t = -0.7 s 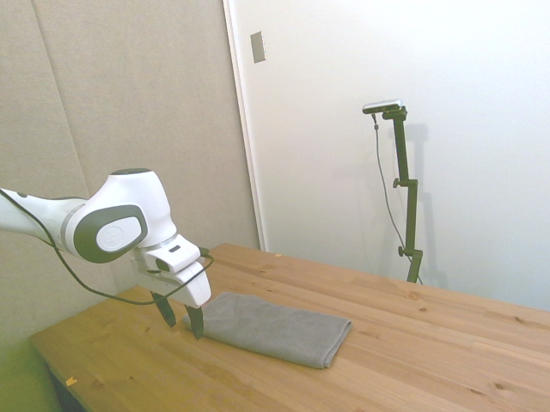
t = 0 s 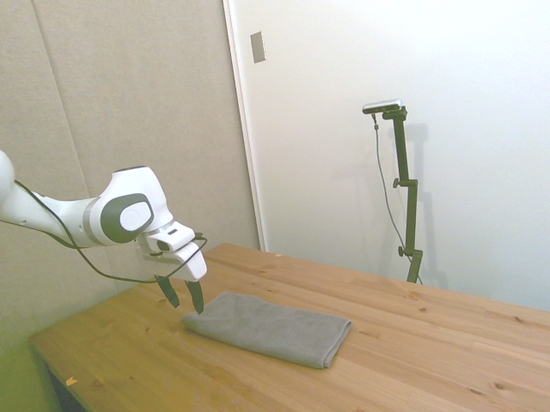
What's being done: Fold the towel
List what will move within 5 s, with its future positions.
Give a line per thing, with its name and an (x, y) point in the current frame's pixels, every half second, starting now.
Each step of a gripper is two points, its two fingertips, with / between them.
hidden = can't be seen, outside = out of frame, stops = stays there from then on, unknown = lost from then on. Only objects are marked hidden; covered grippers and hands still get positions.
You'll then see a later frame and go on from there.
gray towel: (269, 329) (269, 329) (269, 329) (269, 329) (269, 329) (270, 328) (272, 327) (281, 324) (293, 326) (313, 335) (320, 338)
gripper: (200, 310)/(178, 304) (194, 304)/(176, 304) (201, 314)/(184, 316) (210, 314)/(193, 317) (213, 314)/(197, 317) (212, 316)/(202, 317) (215, 303)/(210, 303) (244, 284)/(244, 284) (272, 289)/(272, 289) (308, 299)/(308, 299) (327, 310)/(327, 310)

